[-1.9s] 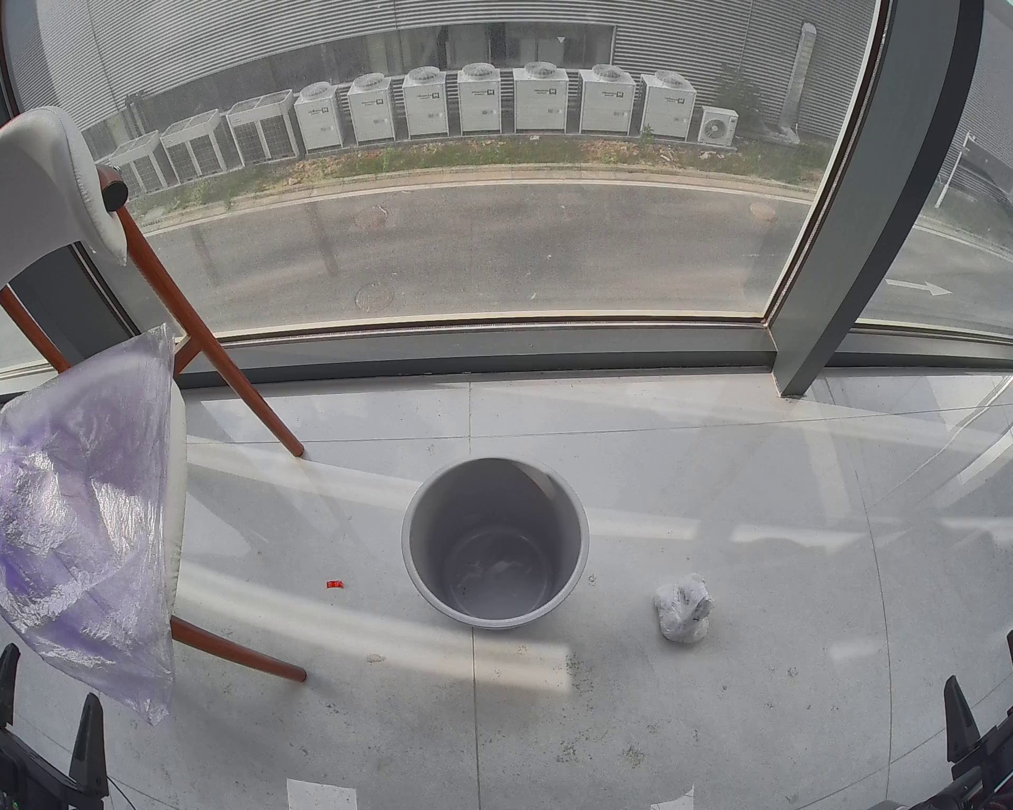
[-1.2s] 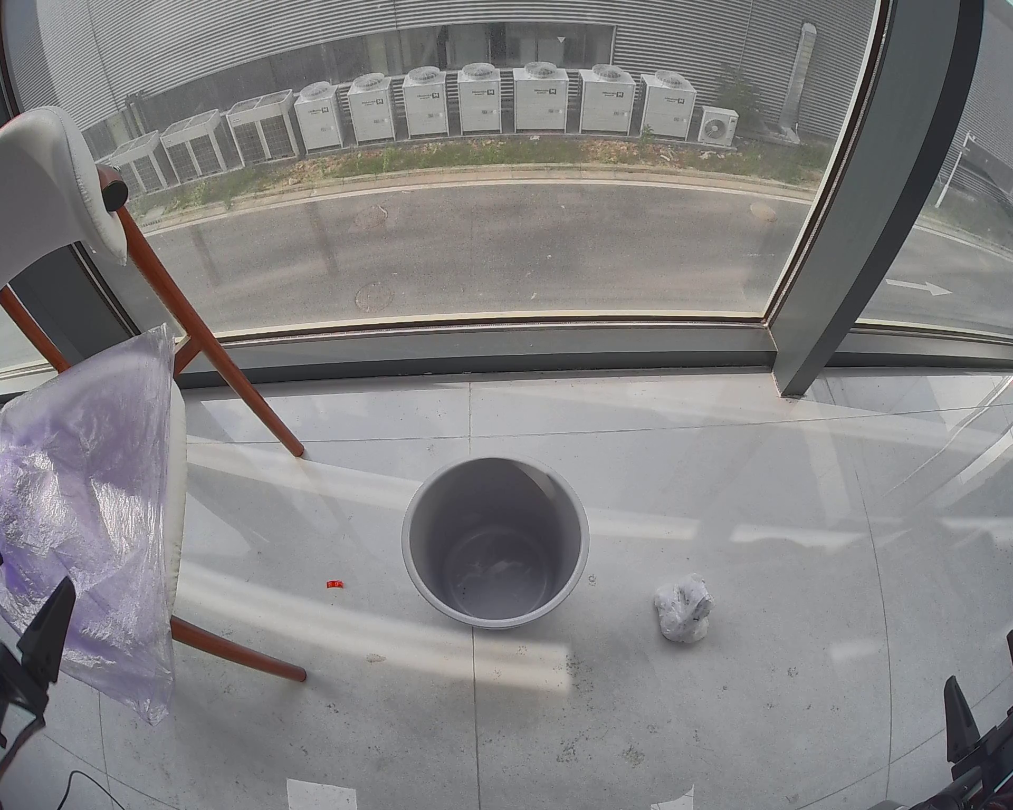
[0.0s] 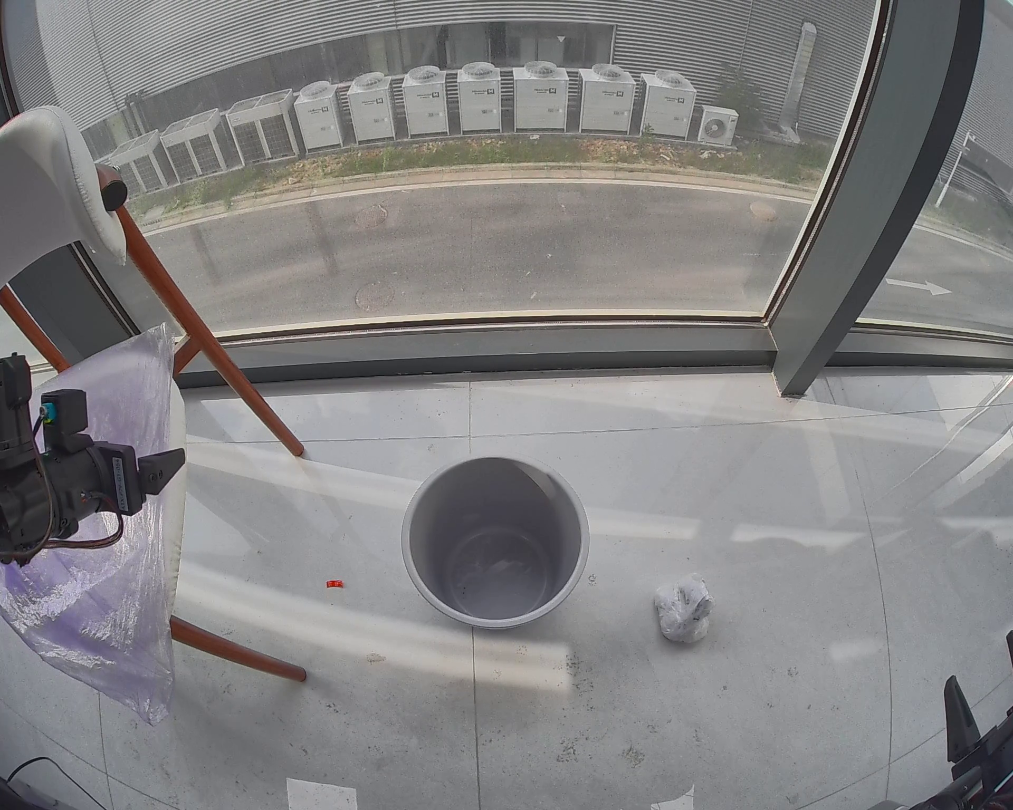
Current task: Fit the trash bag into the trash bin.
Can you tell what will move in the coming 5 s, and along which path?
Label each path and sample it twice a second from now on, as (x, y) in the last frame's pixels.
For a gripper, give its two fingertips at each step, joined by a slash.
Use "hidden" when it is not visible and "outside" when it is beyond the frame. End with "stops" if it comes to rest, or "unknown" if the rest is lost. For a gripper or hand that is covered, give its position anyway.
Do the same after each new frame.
purple translucent trash bag: (89, 525) (89, 525) (90, 525) (94, 527) (89, 530) (98, 528) (187, 507) (320, 477) (453, 446) (475, 464) (497, 483)
robot's left gripper: (108, 450)/(180, 457) (118, 456)/(185, 471) (119, 469)/(179, 484) (146, 487)/(149, 488) (141, 472)/(144, 473) (107, 456)/(108, 455) (121, 361)/(120, 360) (298, 242)/(300, 241) (493, 294)/(496, 293) (543, 348)/(547, 347) (545, 415)/(548, 414)

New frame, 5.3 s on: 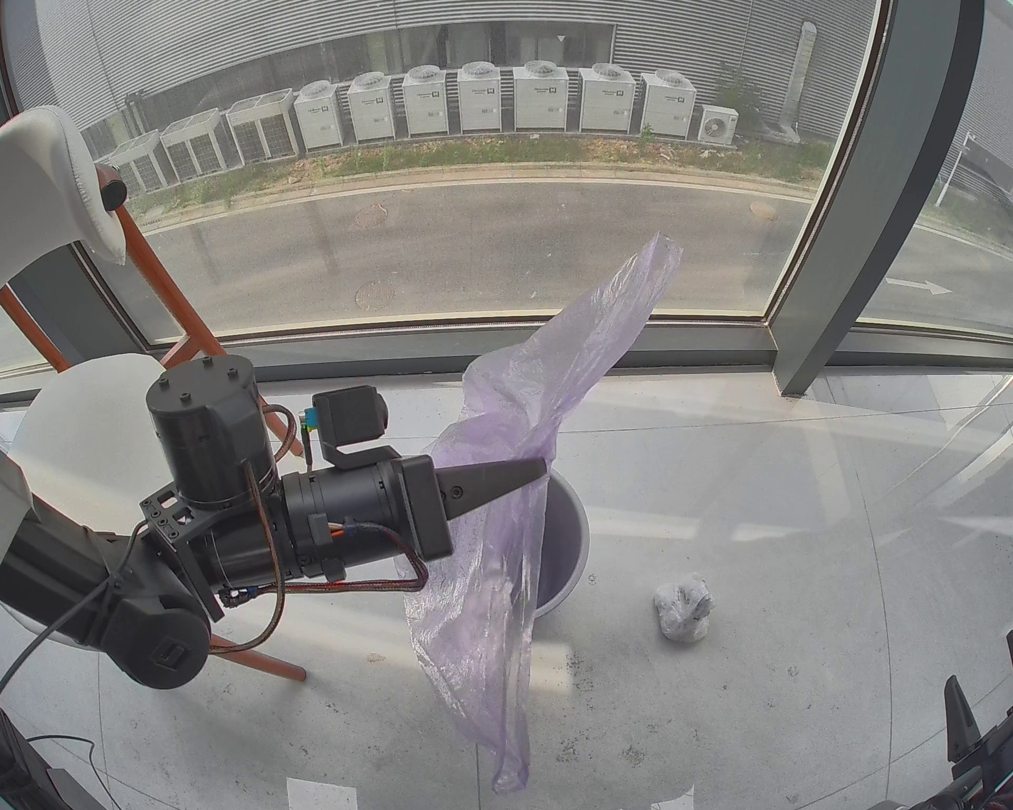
purple translucent trash bag: (510, 494) (500, 581) (510, 580) (524, 557) (525, 534) (521, 523) (521, 527) (523, 536) (525, 549) (530, 566) (529, 575)
robot's left gripper: (536, 465)/(539, 465) (559, 516)/(563, 517) (571, 468)/(574, 468) (587, 402)/(590, 401) (526, 416)/(529, 415) (480, 465)/(483, 465) (475, 443)/(479, 444) (485, 466)/(489, 467) (491, 481)/(494, 483) (514, 517)/(517, 520) (519, 516)/(522, 520)
robot's right gripper: (952, 678)/(1008, 638) (952, 678)/(1008, 638) (952, 678)/(1008, 638) (952, 678)/(1008, 638) (952, 678)/(1008, 638) (951, 679)/(1008, 638) (969, 664)/outside (960, 576)/(980, 563) (819, 463)/(854, 491) (756, 500)/(804, 520) (690, 453)/(751, 483)

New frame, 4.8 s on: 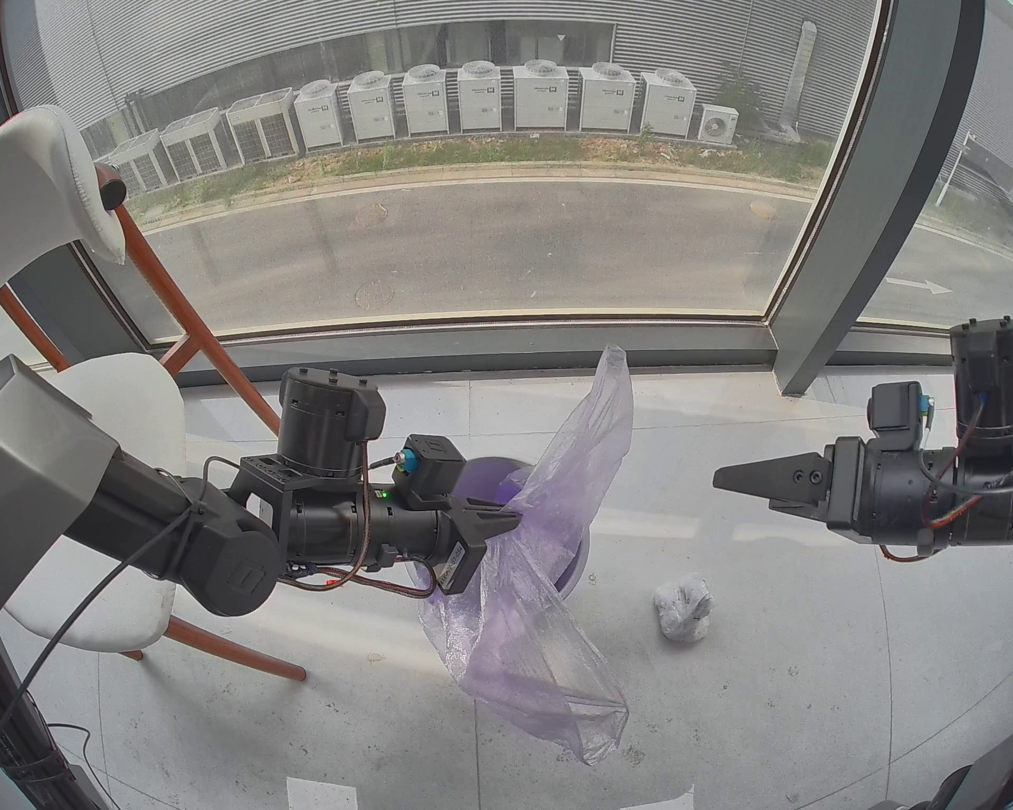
purple translucent trash bag: (529, 573) (530, 579) (530, 579) (532, 580) (535, 583) (545, 588) (554, 593) (561, 596) (564, 595) (557, 552) (503, 483)
robot's left gripper: (514, 516)/(517, 520) (536, 523)/(539, 527) (541, 523)/(544, 527) (542, 522)/(546, 526) (538, 521)/(541, 524) (511, 489)/(568, 533) (498, 507)/(570, 566) (524, 525)/(595, 587) (554, 546)/(575, 562) (537, 473)/(541, 475) (453, 366)/(457, 367)
robot's right gripper: (721, 484)/(776, 507) (644, 421)/(713, 456) (624, 416)/(697, 440) (608, 440)/(683, 458) (630, 455)/(634, 456) (626, 426)/(630, 427) (636, 418)/(640, 419) (636, 415)/(640, 416) (639, 416)/(643, 418) (656, 400)/(659, 401) (657, 392)/(660, 393)

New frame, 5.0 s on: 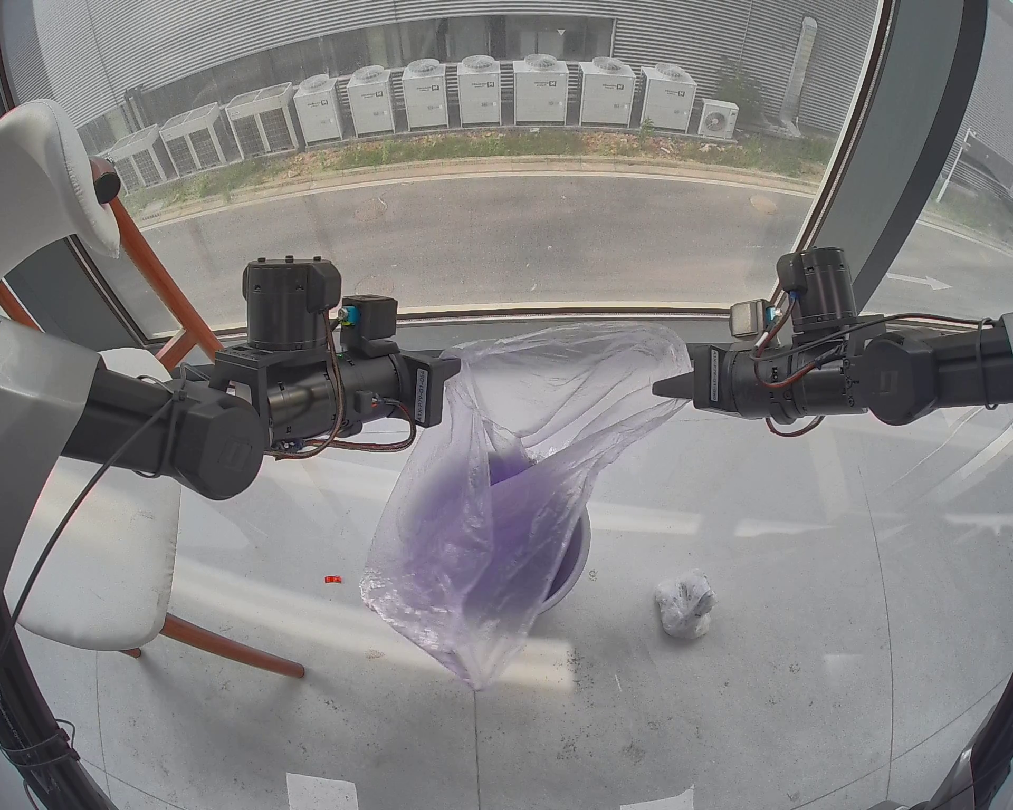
purple translucent trash bag: (503, 483) (502, 476) (519, 492) (521, 498) (530, 498) (537, 497) (515, 499) (511, 510) (518, 526) (512, 539) (509, 532)
robot's left gripper: (453, 366)/(457, 367) (475, 382)/(479, 383) (499, 388)/(503, 389) (496, 389)/(499, 389) (472, 392)/(476, 393) (428, 446)/(431, 448) (380, 448)/(383, 450) (384, 416)/(387, 418) (406, 464)/(409, 466) (377, 511)/(380, 513) (370, 528)/(372, 530)
robot's right gripper: (657, 392)/(660, 393) (625, 410)/(628, 411) (624, 417)/(672, 437) (567, 489)/(629, 533) (582, 487)/(585, 489) (644, 525)/(647, 525) (616, 531)/(619, 532) (634, 476)/(636, 477) (626, 515)/(629, 516) (619, 567)/(621, 567) (626, 555)/(628, 555)

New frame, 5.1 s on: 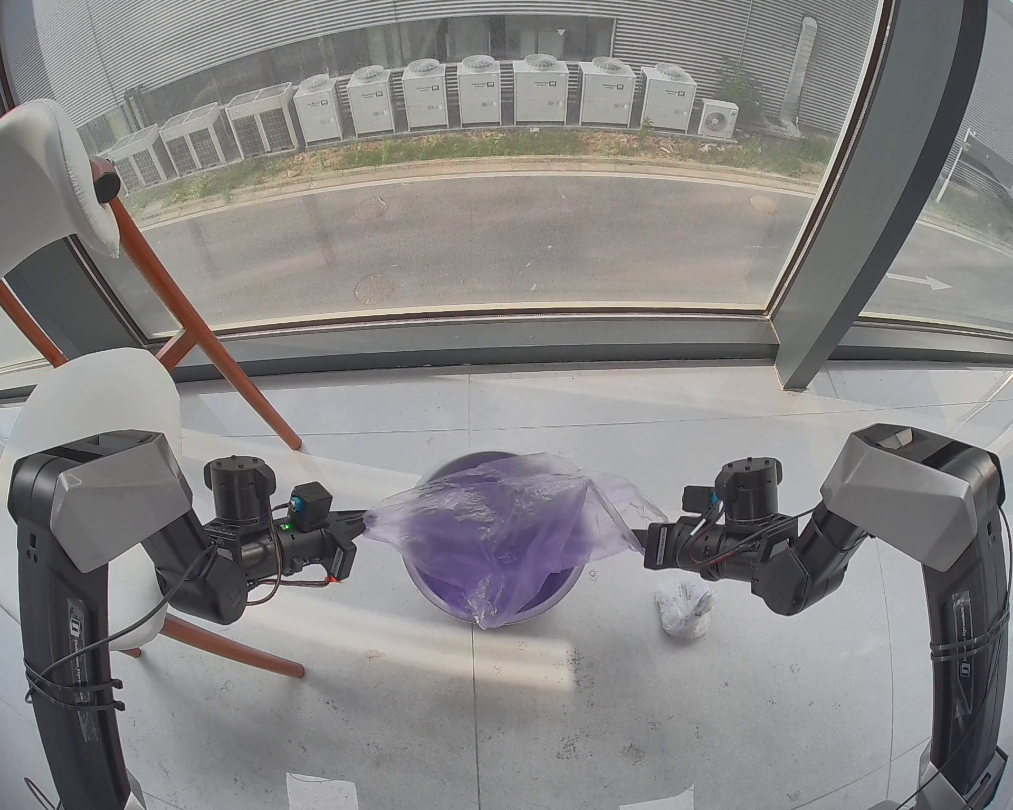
purple translucent trash bag: (510, 530) (503, 486) (503, 496) (503, 507) (503, 517) (514, 522) stops
robot's left gripper: (370, 518)/(373, 520) (376, 448)/(379, 450) (380, 476)/(383, 477) (381, 522)/(384, 524) (381, 518)/(384, 519) (382, 515)/(385, 517) (384, 516)/(387, 517) (391, 517)/(394, 519) (398, 517)/(400, 519) stops
robot's right gripper: (624, 539)/(627, 539) (625, 457)/(627, 457) (620, 480)/(623, 480) (616, 540)/(619, 540) (595, 510)/(637, 513) (610, 542)/(641, 566) (585, 495)/(623, 547) (552, 435)/(597, 493) (568, 443)/(624, 453) (554, 471)/(583, 473) (565, 488)/(568, 488)

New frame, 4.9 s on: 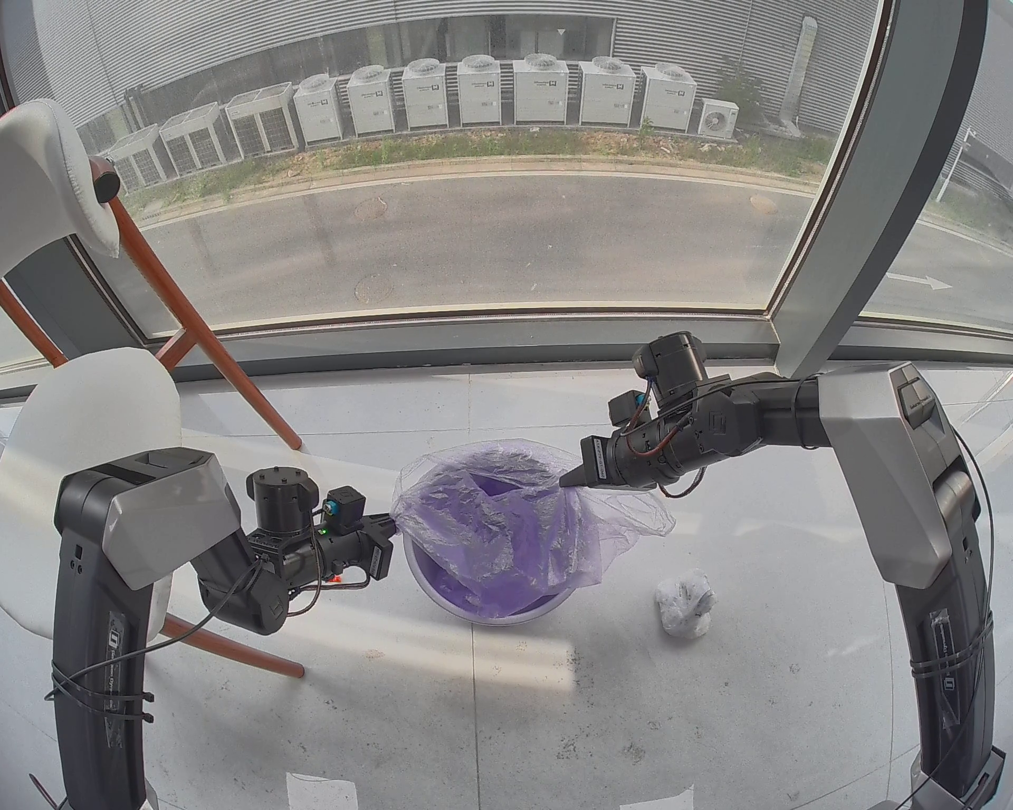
purple translucent trash bag: (516, 524) (513, 538) (500, 543) (488, 549) (471, 550) (453, 551) (446, 555) (457, 546) (465, 549) (470, 559) (475, 563)
robot's left gripper: (400, 518)/(403, 520) (395, 522)/(398, 524) (385, 506)/(387, 507) (379, 498)/(382, 499) (365, 509)/(367, 511) (345, 498)/(348, 500) (333, 496)/(335, 497) (345, 510)/(348, 511) (372, 528)/(375, 529) (376, 530)/(379, 532) (386, 528)/(388, 530)
robot's right gripper: (563, 484)/(566, 485) (563, 557)/(565, 557) (502, 621)/(505, 621) (496, 673)/(499, 673) (476, 678)/(479, 676) (434, 697)/(437, 695) (416, 721)/(419, 719) (461, 680)/(464, 678) (504, 665)/(507, 664) (481, 693)/(554, 664) (475, 571)/(557, 553)

